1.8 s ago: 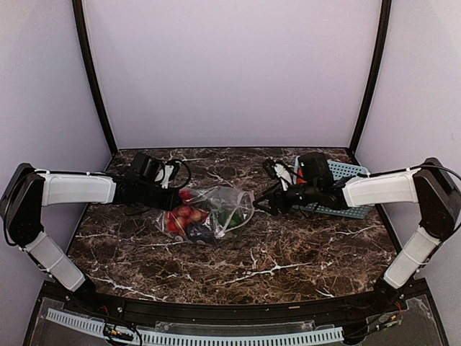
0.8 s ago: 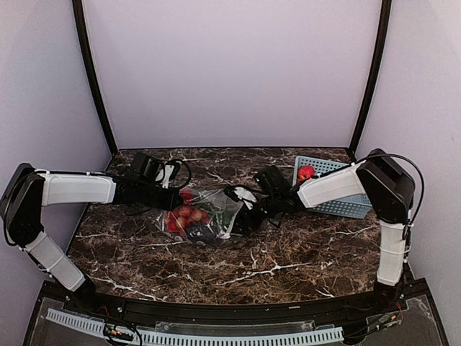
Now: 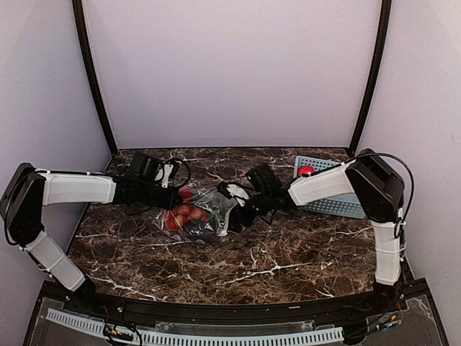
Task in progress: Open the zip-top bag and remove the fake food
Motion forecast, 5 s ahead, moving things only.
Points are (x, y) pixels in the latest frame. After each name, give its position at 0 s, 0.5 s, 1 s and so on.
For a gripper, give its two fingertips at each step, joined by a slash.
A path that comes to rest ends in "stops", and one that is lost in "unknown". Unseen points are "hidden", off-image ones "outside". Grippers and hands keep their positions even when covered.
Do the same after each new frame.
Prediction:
green avocado: (229, 216) (230, 215) (247, 203) (277, 183) (314, 175) (324, 176) stops
robot's right gripper: (220, 227)/(231, 213) (223, 226)/(230, 216) (236, 225)/(244, 215) (277, 191)/(287, 184) (315, 175)/(327, 174) (317, 181)/(329, 181) (316, 177)/(332, 178) (315, 168)/(335, 169) (292, 172)/(309, 168) (257, 207)/(265, 200) (230, 220)/(235, 212)

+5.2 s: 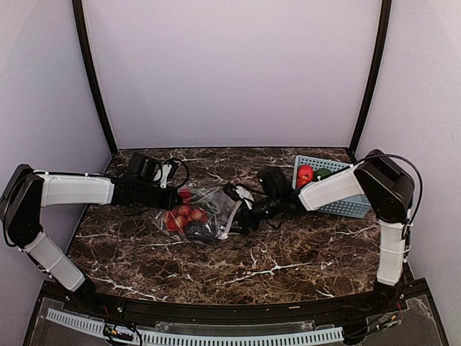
purple eggplant: (202, 232) (198, 235) (197, 236) (198, 235) (207, 234) (211, 233) (210, 233) (209, 234) (216, 232) (237, 228) (265, 217)
robot's right gripper: (224, 229)/(229, 219) (217, 242)/(223, 226) (211, 249)/(219, 231) (212, 249)/(217, 238) (222, 247)/(227, 237) (230, 246)/(235, 235) (223, 242)/(231, 227) (224, 245)/(230, 232) (231, 240)/(235, 231) (248, 240)/(253, 231) (273, 236)/(280, 229)

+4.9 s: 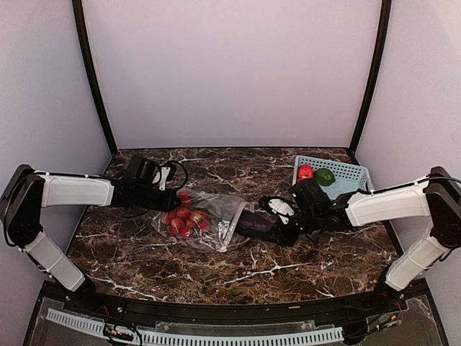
clear zip-top bag: (204, 220) (206, 220) (206, 220) (206, 220) (206, 220) (206, 220) (206, 221) (208, 221) (213, 221) (218, 221) (220, 221)
purple eggplant: (256, 226) (292, 190) (331, 174) (351, 181) (351, 189) (353, 187) (353, 187) hidden hidden hidden (353, 187)
bunch of red lychees: (185, 218) (185, 218) (185, 218) (185, 218) (185, 218) (185, 218) (186, 218) (189, 219) (196, 223) (204, 230) (205, 232)
green cucumber: (200, 210) (200, 210) (200, 210) (200, 210) (200, 210) (200, 211) (201, 211) (205, 212) (213, 213) (221, 215) (221, 216)
robot's left gripper: (179, 203)/(180, 203) (180, 204)/(180, 204) (180, 204)/(180, 204) (180, 204)/(180, 204) (180, 204)/(180, 204) (180, 204)/(180, 204) (181, 203)/(181, 203) (183, 204)/(183, 204) (192, 203)/(193, 203) (203, 211)/(203, 211) (197, 211)/(200, 213)
robot's right gripper: (265, 237)/(272, 229) (297, 205)/(305, 201) (340, 182)/(349, 183) (352, 192)/(363, 193) (348, 192)/(366, 195) (331, 177)/(348, 177) (277, 216)/(286, 209) (240, 221)/(245, 215) (229, 216)/(236, 212) (226, 211)/(234, 210) (242, 203)/(251, 203)

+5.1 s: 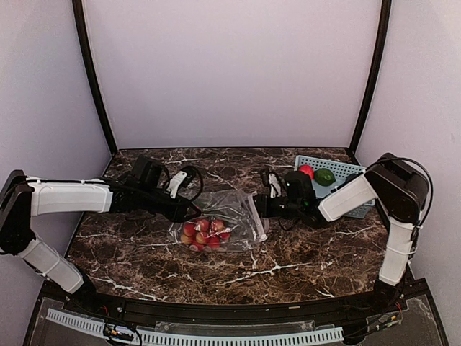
clear zip-top bag: (220, 221) (218, 221) (214, 222) (213, 223) (215, 223) (216, 224) (214, 226) (211, 229) (211, 227) (211, 223) (209, 221)
bunch of red lychees: (205, 232) (202, 231) (201, 232) (207, 234) (211, 235) (214, 236) (216, 238) (221, 240) (229, 232) (235, 215) (249, 201)
green cucumber: (221, 216) (219, 214) (218, 214) (218, 215) (218, 216) (217, 216) (212, 216) (206, 219) stops
robot's left gripper: (194, 210)/(200, 214) (169, 190)/(191, 196) (189, 204)/(202, 208) (204, 211)/(205, 211) (209, 211)/(209, 212) (209, 211)/(209, 212) (200, 207)/(200, 207) (191, 207)/(191, 207) (188, 207)/(189, 207) stops
robot's right gripper: (242, 205)/(250, 205) (238, 215)/(244, 214) (226, 215)/(231, 216) (217, 213)/(223, 215) (214, 210)/(219, 211) (216, 210)/(217, 210) (224, 215)/(224, 215) (232, 220)/(233, 220) (244, 209)/(245, 209) (241, 186)/(242, 186) (257, 179)/(257, 179)

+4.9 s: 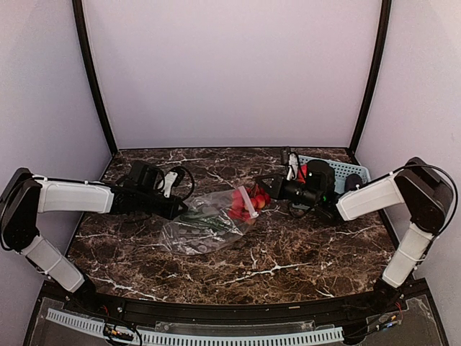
clear zip-top bag: (209, 221) (209, 221) (208, 222) (207, 224) (206, 224) (206, 224) (206, 225) (209, 227) (213, 229) (210, 233) (206, 236)
bunch of red lychees: (249, 202) (252, 196) (279, 171) (315, 167) (333, 179) (331, 187) stops
green cucumber: (202, 221) (202, 221) (202, 222) (202, 222) (202, 222) (203, 222) (203, 222) (206, 223) (211, 224) stops
robot's left gripper: (186, 209)/(187, 209) (186, 208)/(186, 208) (185, 208)/(186, 208) (185, 208)/(185, 208) (185, 208)/(185, 208) (185, 208)/(185, 208) (185, 209)/(186, 209) (190, 209)/(190, 210) (197, 209)/(197, 209) (199, 212)/(199, 212) (199, 213)/(199, 213)
robot's right gripper: (256, 179)/(257, 179) (259, 171)/(260, 171) (286, 141)/(287, 141) (327, 137)/(328, 137) (337, 160)/(338, 160) (340, 169)/(344, 170) (336, 159)/(346, 163) (293, 184)/(299, 180) (261, 225)/(264, 219) (235, 240)/(238, 231) (221, 239)/(227, 226)

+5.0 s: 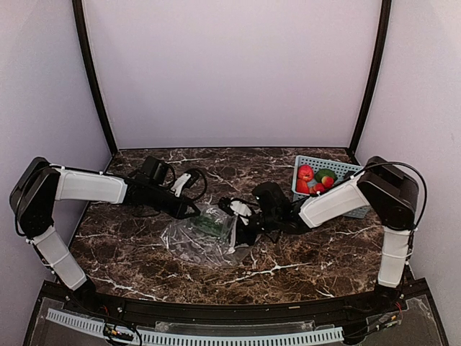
clear zip-top bag: (206, 236) (206, 237) (205, 235) (197, 232) (190, 226) stops
green cucumber: (212, 226) (211, 227) (214, 225) (236, 223) (274, 202) (314, 166) (320, 167) (317, 172) (321, 169) (316, 179) (317, 177)
robot's left gripper: (199, 213)/(199, 213) (199, 213)/(199, 213) (195, 212)/(195, 212) (185, 209)/(185, 210) (175, 204)/(175, 204) stops
robot's right gripper: (221, 240)/(227, 227) (222, 242)/(226, 235) (231, 239)/(234, 232) (246, 240)/(250, 233) (280, 233)/(285, 227) (320, 177)/(327, 176) (321, 183)/(327, 182) (319, 186)/(325, 185) (326, 182)/(332, 180) (327, 188)/(340, 184) (330, 183)/(346, 177)

